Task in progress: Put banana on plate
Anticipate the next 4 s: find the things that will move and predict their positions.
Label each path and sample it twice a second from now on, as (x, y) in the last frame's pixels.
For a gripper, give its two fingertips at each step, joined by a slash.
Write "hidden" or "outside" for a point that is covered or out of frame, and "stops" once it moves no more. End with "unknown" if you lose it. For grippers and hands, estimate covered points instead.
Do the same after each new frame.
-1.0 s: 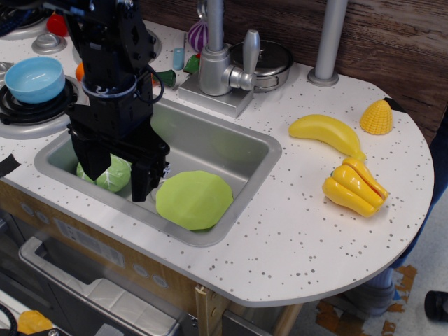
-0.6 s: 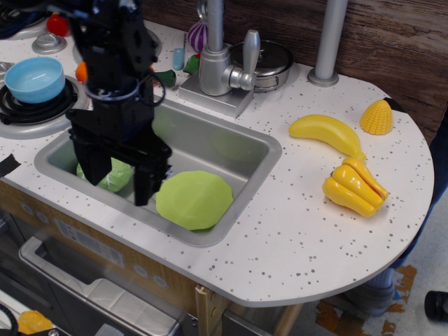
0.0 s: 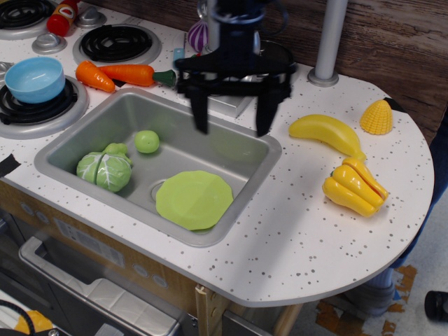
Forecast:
yellow banana: (329, 133) (329, 133) (329, 133) (330, 134) (328, 133) (280, 130) (210, 126) (202, 162) (212, 190)
black gripper: (202, 133)/(262, 135) (265, 127)/(313, 122) (303, 130)/(344, 120) (315, 148)/(354, 135) (322, 153)/(349, 142) (271, 149)/(300, 141) (197, 141)/(228, 138) (178, 170)/(214, 166) (174, 187)/(216, 179)

